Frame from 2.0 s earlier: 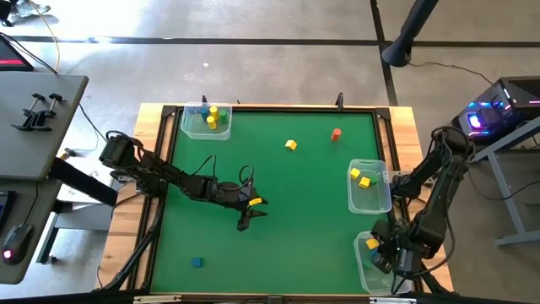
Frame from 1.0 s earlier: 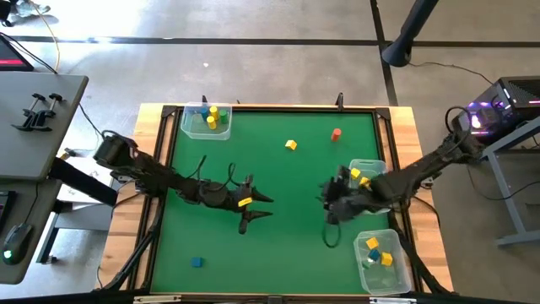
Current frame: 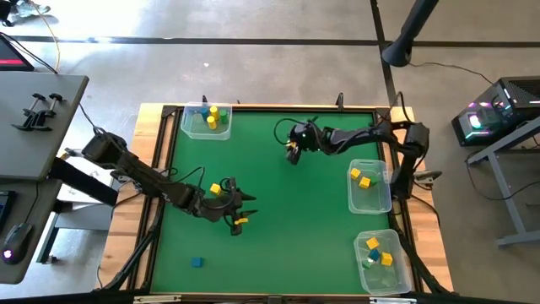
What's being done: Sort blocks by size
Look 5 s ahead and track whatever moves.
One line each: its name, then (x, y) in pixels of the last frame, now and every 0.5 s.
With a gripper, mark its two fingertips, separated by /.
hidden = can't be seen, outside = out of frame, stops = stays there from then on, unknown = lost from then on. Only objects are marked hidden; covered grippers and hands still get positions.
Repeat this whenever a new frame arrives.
yellow cube: (291, 144) (290, 146) hidden hidden (368, 243) hidden hidden (378, 266) stops
robot's left gripper: (257, 200)/(258, 210) (259, 202)/(261, 212) (258, 194)/(261, 204) (259, 193)/(262, 204) (261, 190)/(264, 201) (262, 189)/(265, 199) (262, 188)/(265, 198) stops
robot's right gripper: (284, 148)/(290, 138) (288, 150)/(292, 142) (296, 159)/(299, 153) (328, 199)/(331, 193) (359, 237)/(362, 230) (378, 256)/(383, 251) (370, 258)/(376, 250) (349, 212)/(356, 203) (326, 163)/(330, 155) (333, 133)/(342, 126) (333, 137)/(343, 130)

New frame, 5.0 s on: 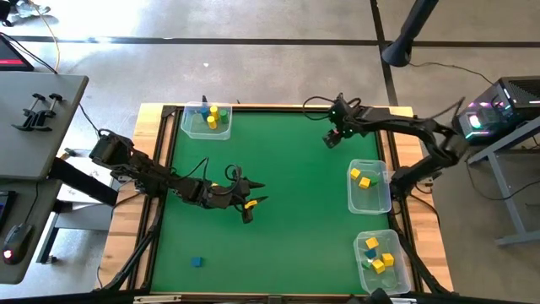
red cylinder: (336, 134) hidden (292, 149) (286, 176) (285, 184) (285, 184) (285, 184) (286, 184) stops
robot's left gripper: (265, 186)/(268, 196) (265, 186)/(268, 196) (261, 182)/(264, 192) (270, 187)/(271, 198) (271, 184)/(272, 195) (286, 182)/(288, 191) (283, 179)/(286, 187) (283, 182)/(286, 189) (285, 180)/(288, 188) (285, 184)/(287, 192) (284, 185)/(286, 192)
robot's right gripper: (333, 137)/(343, 130) (332, 136)/(337, 133) (292, 150)/(294, 145) (287, 180)/(286, 175) (287, 186)/(286, 180) (287, 185)/(286, 180) (288, 185)/(286, 179) (288, 185)/(286, 179) (287, 185)/(286, 179) (292, 189)/(290, 183) (289, 191)/(287, 186)

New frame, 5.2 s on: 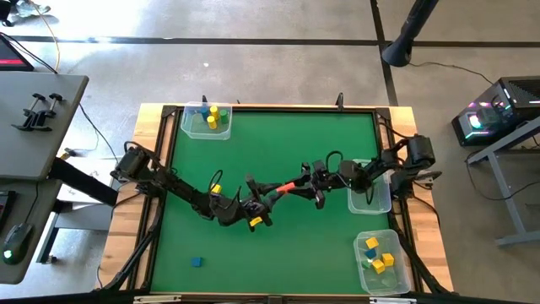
red cylinder: (286, 187) (285, 187) (286, 187) (286, 187) (284, 178) (282, 176) (281, 178) (281, 178) (278, 178) (257, 157) (241, 141)
robot's left gripper: (282, 184)/(285, 190) (282, 184)/(285, 192) (280, 182)/(283, 191) (280, 183)/(283, 191) (276, 179)/(279, 187) (275, 175)/(279, 183) (276, 174)/(279, 182) (277, 175)/(281, 182) (276, 177)/(278, 181) (268, 174)/(270, 179) (217, 132)/(220, 135)
robot's right gripper: (288, 191)/(286, 186) (288, 191)/(286, 186) (288, 190)/(286, 185) (288, 191)/(285, 186) (285, 172)/(285, 168) (283, 174)/(282, 170) (283, 177)/(281, 173) (282, 178)/(281, 174) (282, 184)/(280, 178) stops

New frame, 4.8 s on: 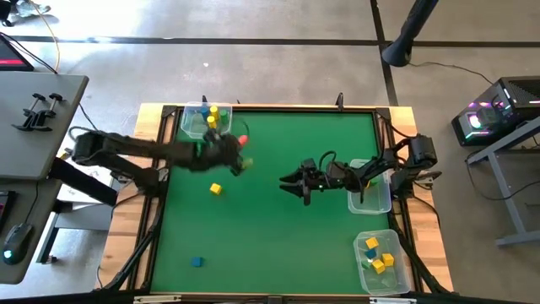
red cylinder: (241, 141) hidden hidden (203, 122) hidden hidden (203, 122) stops
robot's left gripper: (237, 143)/(240, 147) (200, 119)/(204, 122) (196, 126)/(200, 130) (200, 118)/(205, 124) (195, 106)/(201, 112) (211, 126)/(218, 133) (224, 173)/(229, 180) (222, 200)/(226, 207) (206, 193)/(216, 201) (211, 185)/(222, 192) (213, 187)/(222, 193)

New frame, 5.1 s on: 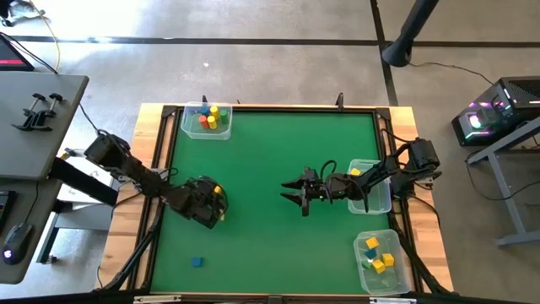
yellow cube: (217, 191) (235, 201) (253, 209) (259, 213) (259, 214) (265, 212) (289, 203) hidden hidden hidden (356, 186)
robot's left gripper: (214, 187)/(223, 194) (245, 201)/(247, 206) (264, 212)/(264, 218) (264, 211)/(263, 217) (263, 211)/(263, 218) (263, 211)/(263, 218) (261, 206)/(261, 216) (260, 203)/(261, 213) (260, 203)/(261, 213) (259, 205)/(260, 216) (219, 221)/(222, 229)
robot's right gripper: (281, 194)/(282, 186) (282, 205)/(281, 195) (272, 224)/(270, 215) (266, 218)/(262, 210) (263, 217)/(257, 212) (261, 218)/(258, 214) (300, 204)/(300, 198) (358, 188)/(364, 184) (357, 196)/(364, 191) (358, 178)/(365, 172) (313, 185)/(319, 177)

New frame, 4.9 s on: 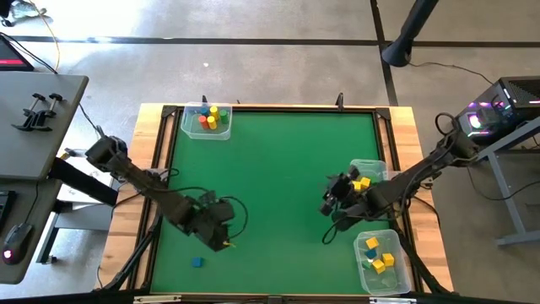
blue cube: (197, 263) hidden hidden hidden hidden hidden (267, 201) (265, 196) (267, 196) (276, 197) hidden
robot's left gripper: (229, 215)/(232, 224) (197, 259)/(204, 266) (191, 260)/(204, 265) (195, 259)/(204, 263) (194, 256)/(200, 259) (238, 208)/(241, 213) (269, 201)/(270, 206) (263, 194)/(264, 198) (266, 193)/(267, 198) (266, 194)/(267, 200) (265, 195)/(266, 204)
robot's right gripper: (319, 182)/(325, 174) (311, 181)/(316, 172) (311, 180)/(316, 173) (310, 183)/(315, 174) (310, 183)/(315, 175) (300, 202)/(301, 192) (283, 220)/(281, 211) (272, 209)/(271, 197) (269, 204)/(267, 192) (268, 201)/(268, 194) (322, 205)/(324, 197)

